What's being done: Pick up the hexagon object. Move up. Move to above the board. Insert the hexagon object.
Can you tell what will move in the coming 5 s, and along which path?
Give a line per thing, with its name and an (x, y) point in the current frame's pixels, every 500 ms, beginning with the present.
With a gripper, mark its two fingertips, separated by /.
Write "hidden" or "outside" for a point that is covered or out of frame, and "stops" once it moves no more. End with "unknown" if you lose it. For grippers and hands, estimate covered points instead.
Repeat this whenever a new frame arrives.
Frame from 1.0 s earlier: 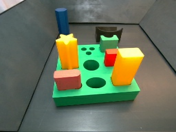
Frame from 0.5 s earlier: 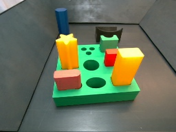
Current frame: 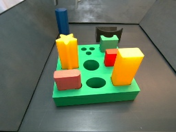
blue hexagonal peg: (63, 24) (63, 24) (62, 23) (62, 24) (59, 19) (56, 14) (53, 10) (49, 5) (45, 0) (53, 0) (74, 0)
gripper: (76, 8)/(59, 5) (69, 16)/(52, 14) (66, 18)/(58, 17) (66, 19)/(58, 18) (65, 17)/(57, 16) (63, 7)/(55, 6) outside outside outside outside outside

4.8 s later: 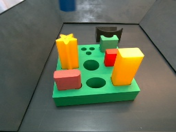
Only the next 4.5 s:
blue hexagonal peg: (66, 0) (86, 0) (79, 9) (71, 18) (66, 30) (71, 31) (72, 31) (69, 30) (65, 34) (63, 40)
green board with holes: (94, 72) (94, 72) (94, 72) (94, 72) (94, 72) (94, 72) (94, 72) (93, 72) (91, 72) (90, 72)
yellow star peg: (68, 53) (68, 53) (68, 53) (68, 53) (68, 53) (68, 53) (68, 53) (68, 53) (65, 53) (64, 53)
yellow rectangular block: (127, 67) (127, 67) (127, 67) (127, 67) (127, 67) (127, 67) (126, 66) (126, 66) (124, 65) (122, 65)
red square block: (111, 58) (111, 58) (111, 58) (111, 58) (111, 58) (111, 58) (111, 57) (110, 57) (108, 56) (107, 56)
green arch block: (109, 44) (109, 44) (109, 44) (109, 44) (109, 44) (109, 44) (109, 44) (109, 44) (106, 43) (104, 43)
gripper: outside outside outside (79, 4)/(65, 3) (72, 21)/(60, 22) (79, 21)/(67, 23) (80, 21)/(68, 22) (75, 20)/(63, 21) (72, 23)/(60, 25) (69, 32)/(57, 33)

